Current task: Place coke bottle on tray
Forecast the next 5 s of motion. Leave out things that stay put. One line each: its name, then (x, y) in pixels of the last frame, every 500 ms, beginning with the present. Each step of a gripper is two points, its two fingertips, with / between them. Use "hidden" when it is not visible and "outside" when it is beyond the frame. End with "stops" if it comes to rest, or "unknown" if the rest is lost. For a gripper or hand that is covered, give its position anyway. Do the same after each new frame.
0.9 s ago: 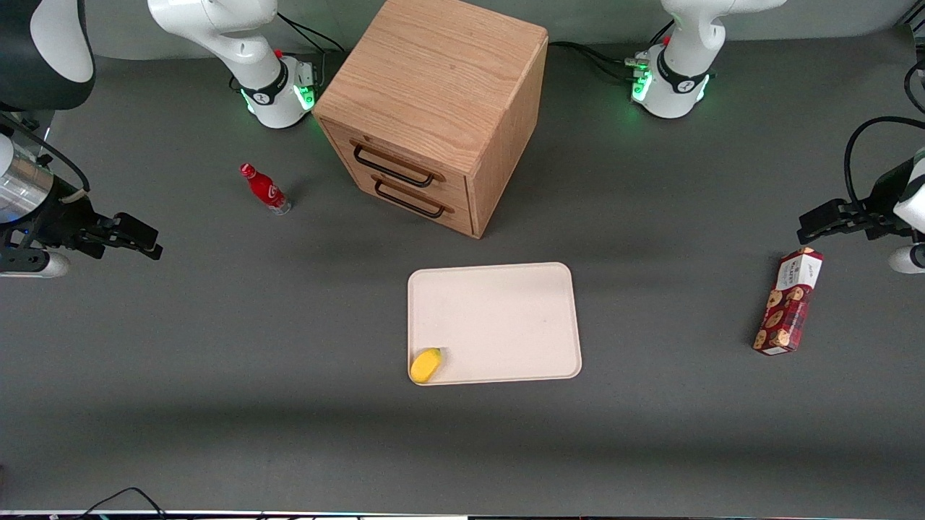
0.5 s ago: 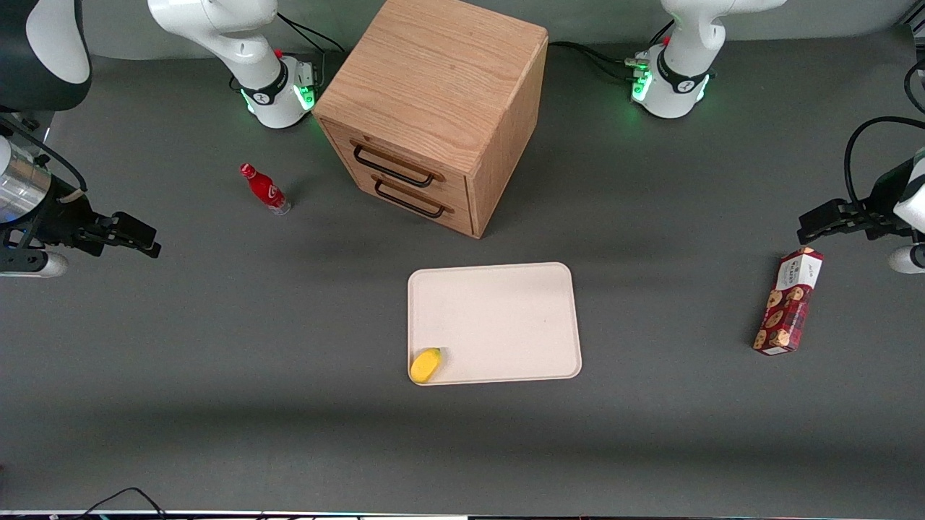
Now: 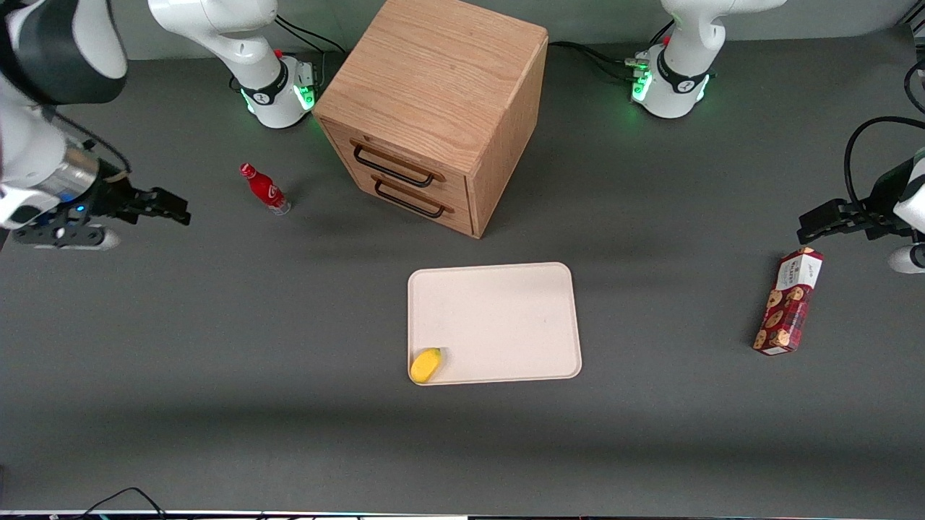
red coke bottle: (266, 189) (266, 189) (266, 189) (266, 189) (266, 189) (266, 189) (245, 201) (292, 230) (347, 261) (401, 287) (419, 301)
gripper: (139, 220)/(188, 221) (205, 193)/(247, 192) (229, 184)/(267, 183) (232, 178)/(270, 177) (241, 177)/(266, 176) (248, 177)/(261, 177) (223, 184)/(238, 183) (199, 200)/(217, 199) (298, 238)/(316, 241) (385, 266)/(401, 269) (407, 289)/(422, 293)

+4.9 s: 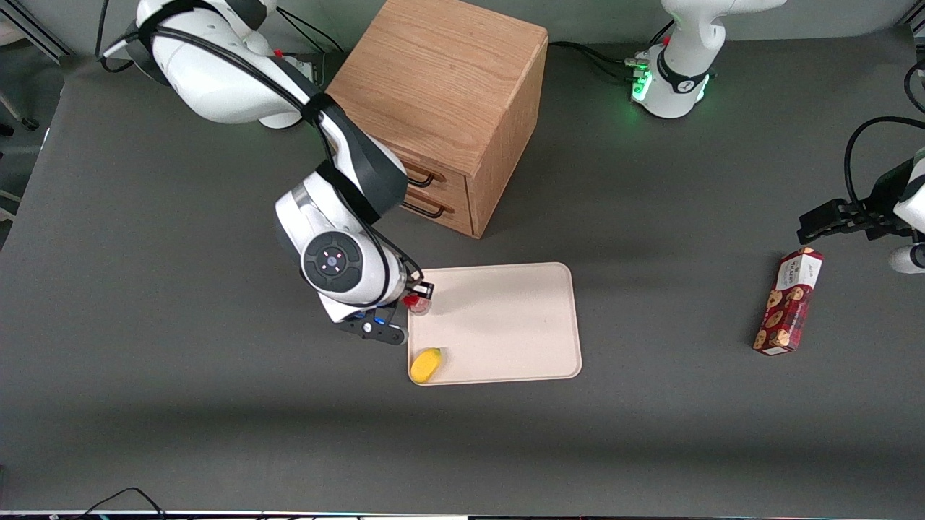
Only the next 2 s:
gripper: (402, 284)/(417, 288) (412, 292)/(426, 297) (404, 292)/(436, 303) (332, 304)/(378, 315) (201, 285)/(250, 292)

